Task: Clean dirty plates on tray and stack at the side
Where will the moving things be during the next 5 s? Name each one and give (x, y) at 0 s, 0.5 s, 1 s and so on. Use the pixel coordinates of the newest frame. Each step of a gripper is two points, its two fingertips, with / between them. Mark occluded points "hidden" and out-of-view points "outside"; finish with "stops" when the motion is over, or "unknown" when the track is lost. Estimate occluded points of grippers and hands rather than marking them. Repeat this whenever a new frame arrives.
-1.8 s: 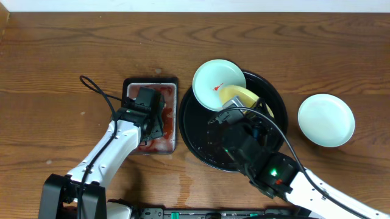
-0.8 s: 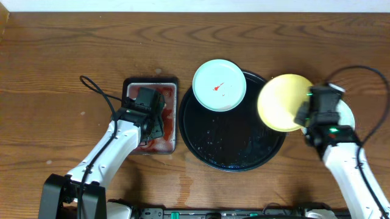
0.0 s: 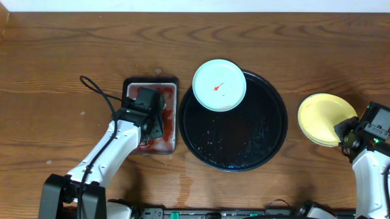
pale green plate: (219, 85) (219, 85) (219, 85) (220, 89) (225, 107) (230, 118) stops
green and yellow sponge: hidden hidden hidden hidden hidden (153, 119) (154, 119) (154, 121) (154, 121) (154, 120) (154, 106)
robot's left gripper: (137, 134)/(156, 129) (137, 134)/(156, 129) (137, 134)/(156, 129) (137, 134)/(156, 129) (137, 132)/(157, 128) (141, 120)/(160, 115) (150, 121)/(160, 118) (150, 119)/(159, 117) (146, 118)/(163, 115) (155, 120)/(156, 120) (156, 107)/(157, 106)
robot's right gripper: (346, 128)/(351, 138) (298, 100)/(309, 106) (251, 76)/(264, 75) (239, 85)/(241, 85) (253, 105)/(253, 105) (257, 119)/(257, 119) stops

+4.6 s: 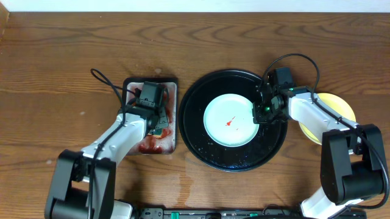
green and yellow sponge: (154, 120) (154, 102) (154, 93) (153, 94) (154, 95) (154, 96) (154, 96) (156, 98) (156, 99) (156, 100) (156, 103)
robot's left gripper: (155, 120)/(156, 120) (157, 104)/(158, 104) (159, 93)/(161, 93) (153, 94)/(154, 94) (155, 94)/(156, 94) (155, 95)/(156, 95) (155, 95)/(156, 95) (156, 96)/(157, 96) (157, 98)/(158, 98) (155, 98)/(156, 98) (157, 103)/(159, 103)

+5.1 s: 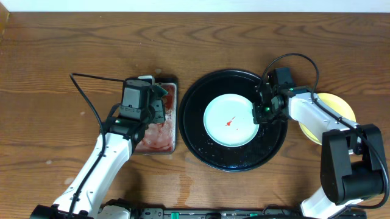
green and yellow sponge: (156, 103) (194, 104) (224, 109) (229, 116) (224, 114) (235, 112) (237, 110) (240, 109) (242, 109) (240, 114) (224, 118)
robot's left gripper: (157, 103)/(158, 103) (187, 104)/(188, 104) (233, 109)/(234, 109) (233, 118)/(234, 118) (221, 115)/(222, 115) (237, 113)/(238, 113) (221, 113)/(222, 113) (231, 106)/(233, 106) (244, 109)/(246, 109) (240, 118)/(241, 117) (226, 125)/(227, 125)

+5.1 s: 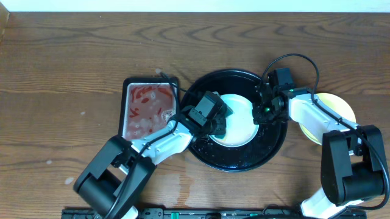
pale green plate: (231, 120) (231, 120) (231, 120) (231, 120) (231, 121) (232, 119) (239, 111) (247, 103) (246, 96) (248, 92) (251, 91)
green and yellow sponge: (221, 119) (234, 107) (227, 111) (221, 115) (204, 117) (160, 114) (156, 115) (152, 116) stops
robot's left gripper: (223, 124)/(224, 124) (235, 108)/(237, 108) (246, 111)/(247, 111) (236, 117)/(237, 117) (213, 119)/(214, 119) (158, 112)/(159, 112) (147, 112)/(149, 112) (140, 115)/(158, 111) (138, 119)/(159, 115) stops
robot's right gripper: (256, 118)/(256, 118) (256, 118)/(256, 118) (256, 118)/(256, 118) (256, 118)/(256, 118) (256, 118)/(256, 118) (255, 116)/(255, 116) (273, 100)/(273, 100) (272, 95)/(272, 95) (264, 93)/(264, 93) stops

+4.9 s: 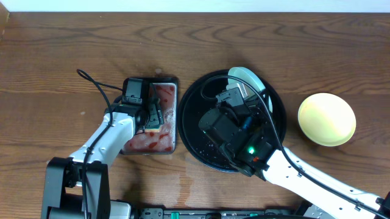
pale green plate: (250, 91) (255, 88) (274, 92) (310, 106) (326, 116) stops
robot's left gripper: (138, 120)/(159, 115) (138, 120)/(159, 115) (137, 120)/(159, 116) (137, 120)/(159, 116) (137, 120)/(159, 116) (134, 129)/(156, 125) (125, 138)/(149, 134) (117, 145)/(142, 141) stops
robot's right gripper: (266, 91)/(266, 91) (266, 91)/(266, 91) (300, 95)/(300, 95) (341, 117)/(341, 117) (344, 126)/(351, 140) (287, 104)/(309, 116) (274, 123)/(303, 124) (279, 142)/(310, 141) (278, 148)/(310, 147) (282, 137)/(316, 134) (288, 122)/(323, 117)

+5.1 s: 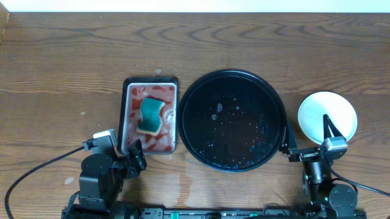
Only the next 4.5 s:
robot's left gripper: (117, 145)/(142, 141) (117, 145)/(142, 141) (117, 145)/(142, 141) (117, 147)/(142, 142) (111, 139)/(136, 136) (116, 123)/(143, 125) stops
robot's right gripper: (287, 121)/(322, 116) (278, 127)/(309, 123) stops

